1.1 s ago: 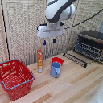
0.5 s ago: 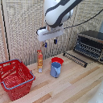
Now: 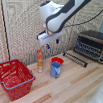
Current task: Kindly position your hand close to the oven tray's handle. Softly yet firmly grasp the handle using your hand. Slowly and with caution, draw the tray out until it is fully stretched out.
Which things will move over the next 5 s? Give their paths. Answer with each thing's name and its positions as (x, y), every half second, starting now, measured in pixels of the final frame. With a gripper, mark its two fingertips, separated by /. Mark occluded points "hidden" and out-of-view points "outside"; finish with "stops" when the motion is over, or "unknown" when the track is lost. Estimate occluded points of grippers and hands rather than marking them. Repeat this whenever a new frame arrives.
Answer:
gripper: (58, 43)/(50, 47) (62, 41)/(55, 47) (69, 40)/(62, 46) (75, 40)/(68, 46) (80, 40)/(74, 47) (86, 40)/(80, 47) (87, 43)/(81, 49) (90, 44)/(85, 50) (92, 46)/(87, 51) (92, 46)/(88, 50) (91, 47)/(91, 48)

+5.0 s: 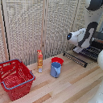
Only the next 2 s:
dark metal oven tray: (93, 46) (93, 46) (92, 47) (89, 48) (88, 49)
gripper: (91, 47)/(91, 48) (91, 47)/(90, 48) (86, 48)/(86, 49) (82, 49)/(81, 50) (83, 49)/(80, 51)

